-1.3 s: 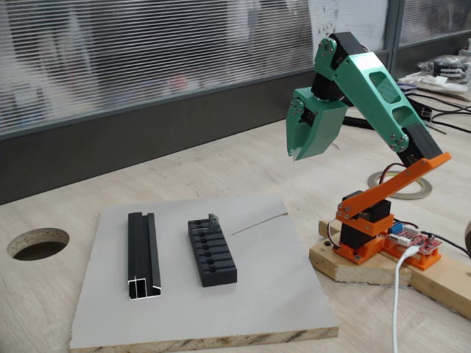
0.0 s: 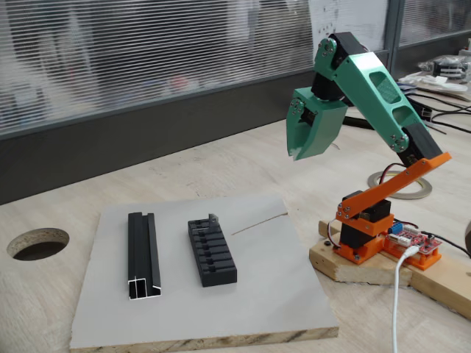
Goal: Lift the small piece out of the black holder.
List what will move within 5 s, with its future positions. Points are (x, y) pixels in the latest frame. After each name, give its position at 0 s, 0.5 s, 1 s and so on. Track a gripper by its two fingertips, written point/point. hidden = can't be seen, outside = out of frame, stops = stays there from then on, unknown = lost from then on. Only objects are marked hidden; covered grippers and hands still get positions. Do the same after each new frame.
gripper: (319, 169)/(317, 168) (279, 188)/(278, 186) (262, 192)/(262, 190) (263, 202)/(263, 200) (240, 200)/(240, 193) (248, 217)/(246, 209) (233, 222)/(231, 213) (237, 231)/(235, 223) (238, 231)/(236, 223) (240, 235)/(238, 228) (241, 238)/(239, 231)

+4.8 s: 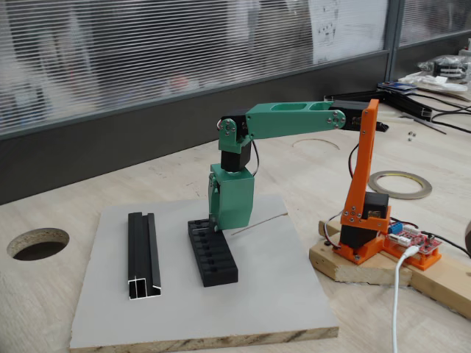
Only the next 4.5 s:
small metal L-bracket: (208, 227) (208, 227) (208, 227) (208, 227) (209, 229) (208, 227) (196, 205) (189, 171) (192, 153) (193, 149)
gripper: (241, 238)/(239, 231) (241, 239)/(239, 231) (238, 233)/(236, 225) (238, 233)/(236, 225) (238, 232)/(237, 230) (238, 232)/(238, 231) (222, 212)/(222, 211) (214, 177)/(214, 177) (215, 162)/(215, 161) (215, 160)/(215, 159)

